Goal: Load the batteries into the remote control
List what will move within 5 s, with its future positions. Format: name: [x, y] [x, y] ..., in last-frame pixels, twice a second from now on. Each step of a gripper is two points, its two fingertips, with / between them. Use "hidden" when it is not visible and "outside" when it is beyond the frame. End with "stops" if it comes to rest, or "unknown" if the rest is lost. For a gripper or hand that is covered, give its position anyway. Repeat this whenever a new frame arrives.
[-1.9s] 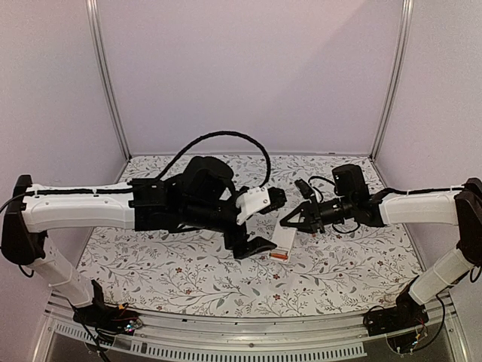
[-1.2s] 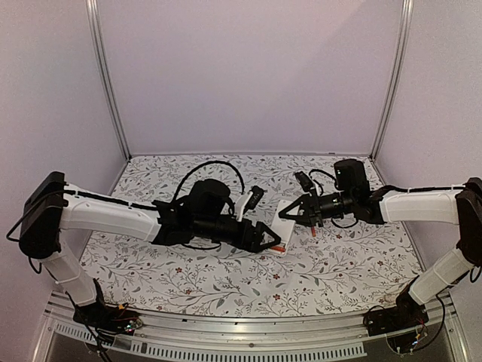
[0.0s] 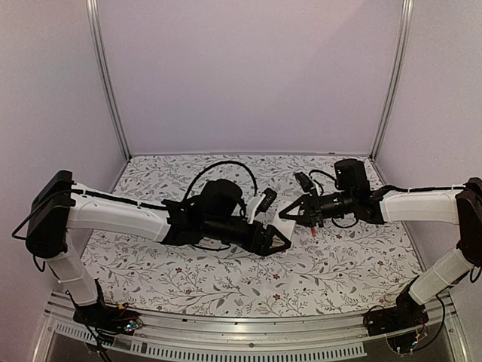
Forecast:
white remote control: [283, 227] [283, 227] [282, 228] [284, 229] [284, 226] [285, 225] [283, 223] [284, 221] [285, 220] [285, 219] [304, 210]
red-orange battery: [277, 247] [276, 247] [276, 248] [279, 251] [277, 247] [281, 248] [276, 245] [274, 243] [275, 242] [275, 240] [294, 229]
robot's left gripper: [275, 240]/[290, 246] [275, 242]/[290, 248] [276, 243]/[289, 249] [277, 244]/[287, 248] [281, 243]/[290, 248] [282, 243]/[288, 246] [281, 249]/[288, 253] [279, 246]/[287, 250] [277, 243]/[283, 244] [277, 241]/[282, 242] [265, 226]/[281, 230]
robot's right gripper: [281, 216]/[282, 217] [281, 216]/[282, 218] [281, 216]/[282, 218] [282, 216]/[282, 218] [282, 213]/[283, 215] [283, 212]/[283, 213] [283, 210]/[283, 212] [283, 209]/[283, 210] [283, 208]/[283, 210] [283, 207]/[283, 209] [303, 198]/[303, 200]

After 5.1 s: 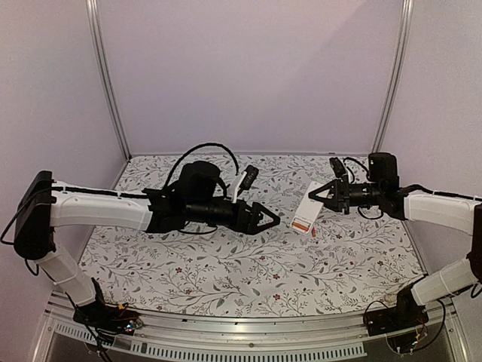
white remote control: [310, 207] [343, 194] [359, 190] [359, 191] [359, 191] [359, 191] [359, 194] stops
red-orange battery: [300, 226] [332, 210] [345, 203] [346, 204] [346, 204] [346, 205] [346, 208] [346, 209] stops
red-orange battery: [313, 231] [313, 231] [313, 231] hidden hidden hidden hidden hidden hidden hidden [239, 249]
robot's left gripper: [262, 217]/[279, 221] [270, 213]/[287, 217] [301, 225]/[317, 230] [305, 230]/[317, 234] [306, 229]/[314, 233] [301, 230]/[303, 230] [247, 231]/[249, 231] [232, 245]/[233, 245] [235, 252]/[237, 251] [233, 255]/[240, 250] [220, 228]/[244, 224]
robot's right gripper: [310, 196]/[311, 198] [350, 184]/[351, 186] [365, 180]/[366, 182] [365, 181]/[366, 183] [366, 180]/[366, 183] [366, 181]/[366, 183] [365, 184]/[366, 186] stops

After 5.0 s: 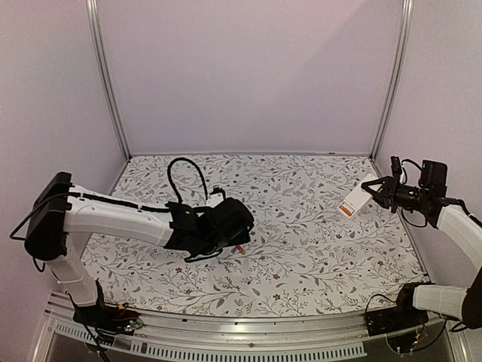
white remote control: [358, 196] [348, 203] [341, 209] [339, 210] [339, 210] [337, 212] [316, 230] [291, 239] [287, 239] stops
red-orange battery: [345, 210] [337, 219] [330, 225] [329, 227] [329, 227] [327, 228] [308, 248] [285, 257] hidden hidden hidden
red-orange battery: [240, 249] [239, 249] [237, 250] [238, 250] [238, 250] [240, 251] [257, 235] hidden hidden hidden hidden
robot's left gripper: [222, 231]/[245, 226] [224, 207]/[239, 230] [232, 221]/[231, 242] [235, 234]/[230, 251] [238, 245]/[234, 254] [237, 253]/[237, 254] [254, 236]/[254, 237] [271, 245]/[270, 247] [266, 250]/[266, 251] [265, 252]/[264, 254] [269, 253]/[267, 259]
robot's right gripper: [364, 186]/[364, 188] [353, 192]/[354, 194] [343, 198]/[344, 200] [342, 199]/[343, 201] [342, 199]/[343, 201] [340, 201]/[340, 202] [316, 219]/[316, 220] [291, 225]/[292, 227] [281, 225]/[282, 226] [280, 226]/[280, 227] [278, 228]/[279, 229]

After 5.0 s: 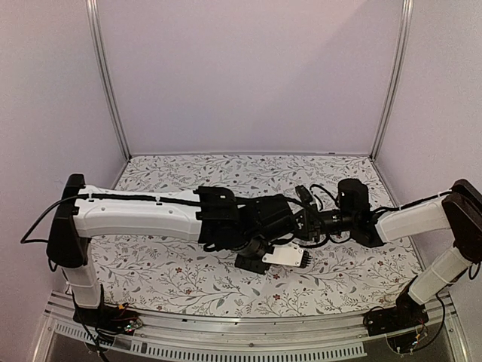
white remote control: [285, 241] [285, 240] [282, 233] [286, 214] [286, 214] [288, 216] [290, 214] stops
red-orange battery: hidden hidden [273, 250] [273, 232] [274, 232] [275, 234] hidden hidden hidden hidden hidden
red-orange battery: hidden hidden [274, 246] [276, 228] [276, 229] [277, 230] hidden hidden hidden hidden hidden
robot's left gripper: [269, 253]/[267, 259] [267, 244]/[264, 259] [255, 202]/[261, 246] [243, 202]/[268, 235] [236, 192]/[253, 203] [232, 204]/[259, 226] [261, 221]/[285, 254] [267, 218]/[290, 251] [266, 218]/[287, 246] stops
robot's right gripper: [278, 228]/[279, 229] [278, 226]/[278, 228] [282, 218]/[283, 220] [289, 200]/[290, 202] [290, 201]/[290, 202] [291, 204]/[292, 206] [293, 204]/[294, 206] [296, 203]/[297, 205] stops

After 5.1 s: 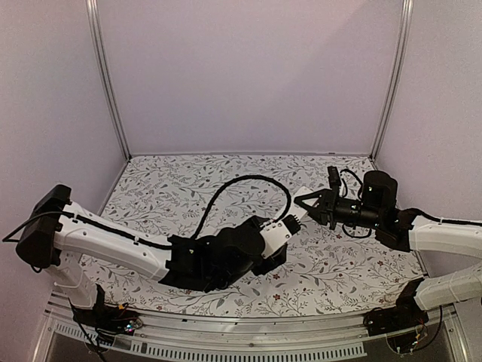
white remote control: [291, 211] [291, 213] [292, 216] [294, 217] [295, 216] [297, 217] [295, 216] [294, 217] [294, 218] [294, 218] [301, 211]
red-orange battery: hidden hidden hidden [277, 233] [280, 232] [283, 237] [283, 239] [282, 243] [282, 244] [282, 244] [288, 232]
red-orange battery: hidden hidden [279, 228] [280, 229] [282, 229] [285, 233] [285, 235] [285, 238] [285, 239] [285, 240] [290, 229]
robot's left gripper: [268, 220]/[284, 244] [271, 222]/[284, 242] [273, 226]/[282, 243] [272, 228]/[278, 243] [266, 216]/[278, 243] [238, 195]/[258, 215] [263, 230]/[272, 241] [275, 235]/[280, 240] [279, 237]/[281, 239] [278, 233]/[282, 237] [241, 208]/[255, 215]

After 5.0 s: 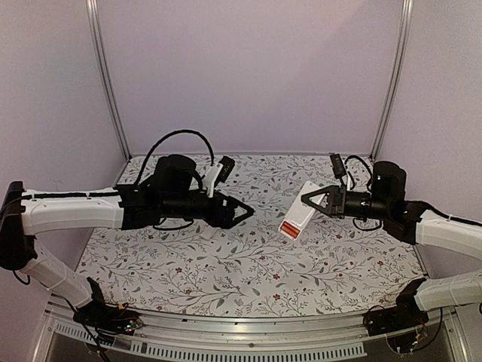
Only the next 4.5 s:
white remote control: [302, 210] [294, 222] [286, 223] [279, 230] [271, 246] [268, 260] stops
red-orange battery: [288, 232] [286, 241] hidden hidden hidden hidden hidden [249, 262] stops
red-orange battery: [291, 228] [288, 237] hidden hidden hidden hidden hidden [252, 261] stops
robot's left gripper: [239, 207]/[254, 214] [270, 221]/[294, 240] [276, 224]/[295, 239] [275, 230]/[287, 242] [261, 251]/[267, 265] [262, 253]/[266, 271] [236, 226]/[246, 242] [212, 221]/[220, 227] [211, 230]/[216, 234] [220, 236]/[220, 236]
robot's right gripper: [302, 199]/[303, 199] [295, 213]/[296, 214] [289, 216]/[291, 218] [290, 213]/[297, 222] [325, 205]/[336, 218] [327, 211]/[339, 223] [326, 214]/[338, 223] [324, 213]/[335, 219] [323, 216]/[334, 222] [320, 212]/[330, 216]

